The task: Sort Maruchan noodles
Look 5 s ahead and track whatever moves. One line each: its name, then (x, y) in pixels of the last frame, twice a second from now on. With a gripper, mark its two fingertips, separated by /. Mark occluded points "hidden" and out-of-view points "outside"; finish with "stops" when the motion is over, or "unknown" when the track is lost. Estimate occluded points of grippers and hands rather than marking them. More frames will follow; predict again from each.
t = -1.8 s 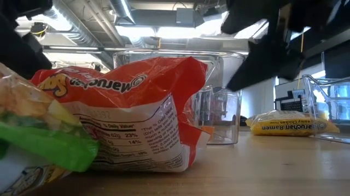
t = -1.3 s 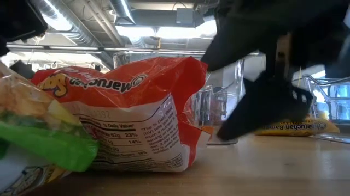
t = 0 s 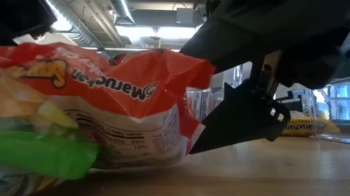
red Maruchan noodle packet: (100, 107) (97, 111) (97, 111) (90, 101) (82, 91) (75, 67) (54, 33) (3, 3) hidden (172, 3) (166, 1)
green-edged noodle packet: (33, 139) (28, 143) (28, 143) (29, 143) (29, 144) (28, 144) stops
robot's left gripper: (20, 103)/outside outside outside (29, 120)/outside (43, 112)/(10, 102) (44, 99)/(8, 84) (32, 67)/outside outside outside outside outside
robot's right gripper: (172, 82)/(187, 145) (210, 59)/(207, 128) (203, 89)/(231, 160) (181, 105)/(232, 176) (137, 89)/(188, 166) (62, 24)/(114, 112) outside/(72, 48) outside outside outside (168, 10)/(170, 13)

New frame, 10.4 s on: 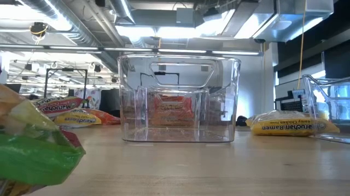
red Maruchan noodle packet: hidden (147, 21) (153, 50) (166, 78) (171, 98) (171, 107) (172, 109) stops
robot's left gripper: outside (138, 21)/(140, 13) (153, 44)/(155, 42) (170, 71)/(170, 70) (170, 94)/(167, 94) (173, 102)/(170, 102) (177, 99)/(174, 102) (176, 92)/(173, 94) (156, 65)/(157, 64) (113, 84)/(118, 83) (90, 109)/(101, 111)
robot's right gripper: outside (213, 37)/(215, 41) (207, 56)/(208, 57) (219, 73)/(218, 78) (219, 73)/(219, 79) (216, 69)/(216, 75) (216, 71)/(216, 77) (216, 72)/(215, 77) (216, 71)/(215, 77) (215, 72)/(214, 76) (213, 77)/(212, 80)

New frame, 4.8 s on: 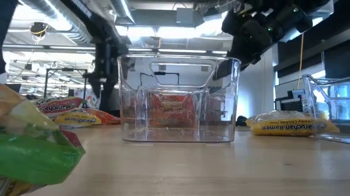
red Maruchan noodle packet: (102, 117) (104, 117) (109, 118) (111, 117) (114, 112) (116, 88) (127, 51) (145, 38) (150, 33) (154, 32) (155, 31)
robot's left gripper: (98, 100)/(107, 101) (96, 115)/(108, 113) (104, 119)/(115, 116) (109, 119)/(115, 117) (115, 113)/(116, 113) (119, 82)/(120, 82) (127, 44)/(128, 43) (141, 37)/(142, 36) (146, 30)/(147, 28) (146, 26)/(147, 24) (144, 26)/(147, 20)
robot's right gripper: (213, 75)/(213, 78) (213, 79)/(212, 82) (217, 87)/(216, 89) (213, 81)/(211, 83) (210, 75)/(208, 78) (210, 75)/(208, 79) (197, 51)/(199, 64) (176, 20)/(182, 39) (151, 21)/(163, 38) (147, 20)/(155, 28) (148, 21)/(153, 26)

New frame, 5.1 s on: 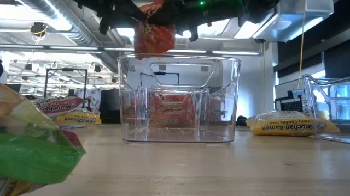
red Maruchan noodle packet: (155, 30) (155, 30) (166, 29) (175, 41) (178, 67) (177, 89) (175, 100) (172, 108) stops
robot's left gripper: (142, 25)/(146, 18) (116, 35)/(118, 28) (110, 58)/(111, 51) (107, 66)/(108, 60) (109, 63)/(110, 57) (109, 62)/(111, 57) (111, 59)/(113, 53) (112, 58)/(113, 52) (118, 57)/(119, 49) (118, 61)/(118, 51) (89, 61)/(91, 57)
robot's right gripper: (148, 20)/(152, 25) (148, 22)/(153, 26) (156, 27)/(160, 29) (166, 31)/(168, 34) (172, 66)/(173, 70) (174, 88)/(175, 91) (172, 93)/(173, 95) (170, 80)/(172, 85) (225, 41)/(222, 52) (242, 65)/(242, 75) (232, 64)/(231, 74)

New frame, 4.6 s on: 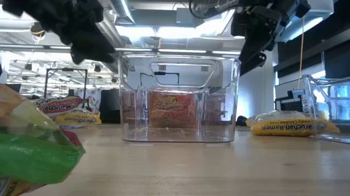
yellow Maruchan ramen packet: (77, 119) (77, 119) (77, 119) (77, 119) (76, 119) (77, 114) (89, 92) (101, 70) (113, 54) (124, 46) (131, 44)
maroon lime chili ramen packet: (56, 107) (56, 107) (56, 107) (56, 107) (54, 107) (49, 109) (50, 112) (50, 114) stops
robot's left gripper: (112, 61)/(113, 52) (90, 62)/(93, 59) (87, 89)/(92, 89) (82, 106)/(87, 108) (76, 114)/(81, 119) (78, 119)/(79, 122) (91, 103)/(91, 103) (103, 62)/(103, 62) (122, 33)/(122, 33) (130, 27)/(130, 27) (134, 26)/(134, 26)
robot's right gripper: (237, 63)/(236, 74) (232, 65)/(230, 76) (234, 70)/(232, 79) (233, 69)/(231, 79) (230, 67)/(228, 77) (230, 66)/(228, 76) (229, 67)/(228, 76) (218, 59)/(219, 68) (185, 37)/(189, 45) (168, 32)/(174, 40) (149, 35)/(159, 42)

